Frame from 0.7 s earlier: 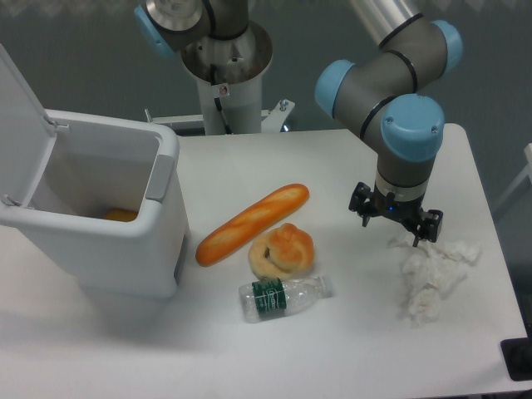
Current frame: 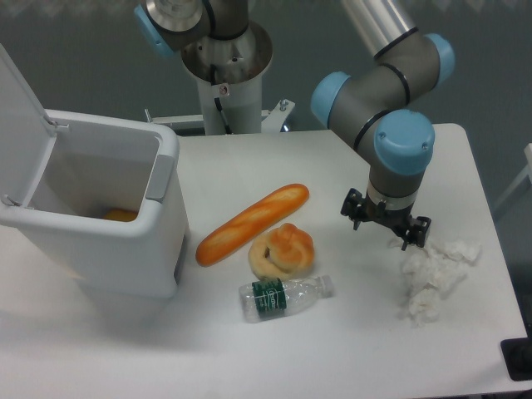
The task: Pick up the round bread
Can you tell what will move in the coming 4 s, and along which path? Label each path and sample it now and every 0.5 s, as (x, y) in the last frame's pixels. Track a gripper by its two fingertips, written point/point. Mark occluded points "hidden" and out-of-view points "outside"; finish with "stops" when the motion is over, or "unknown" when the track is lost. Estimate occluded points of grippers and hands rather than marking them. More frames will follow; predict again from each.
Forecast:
round knotted bread roll: (290, 248) (285, 249) (281, 250) (276, 252) (276, 252) (276, 253) (294, 253) (326, 252) (354, 251)
pale ring-shaped bagel: (274, 256) (269, 256) (264, 256) (259, 256) stops
gripper: (403, 245)/(359, 227) (365, 255)/(325, 236) (337, 265)/(299, 245) (336, 268)/(297, 247) (318, 259)/(279, 238) (305, 259)/(278, 246) (295, 256)/(287, 251) (312, 253)/(306, 250) (372, 245)/(372, 245)

